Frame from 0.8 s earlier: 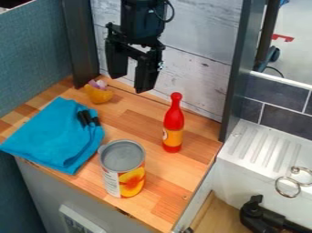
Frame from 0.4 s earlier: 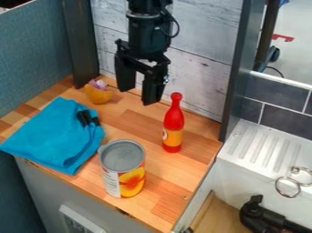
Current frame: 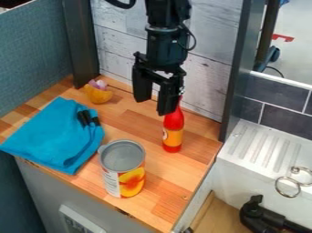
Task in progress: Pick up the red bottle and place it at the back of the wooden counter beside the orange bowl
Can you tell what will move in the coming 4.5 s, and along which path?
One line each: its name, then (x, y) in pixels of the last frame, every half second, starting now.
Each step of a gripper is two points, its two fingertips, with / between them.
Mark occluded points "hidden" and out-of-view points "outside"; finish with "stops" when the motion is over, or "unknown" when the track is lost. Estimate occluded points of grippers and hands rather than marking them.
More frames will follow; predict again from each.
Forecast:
red bottle: (174, 125) (174, 125) (174, 125) (174, 126) (175, 107) (150, 88) (127, 84) (122, 93) (124, 95) (124, 95)
black robot gripper: (143, 100)/(166, 113) (156, 98)/(178, 112) (163, 100)/(182, 112) (168, 104)/(180, 110) (166, 86)/(177, 89) (139, 68)/(151, 71) (117, 65)/(128, 67) (113, 74)/(124, 77) (114, 76)/(130, 79) (104, 66)/(128, 71)

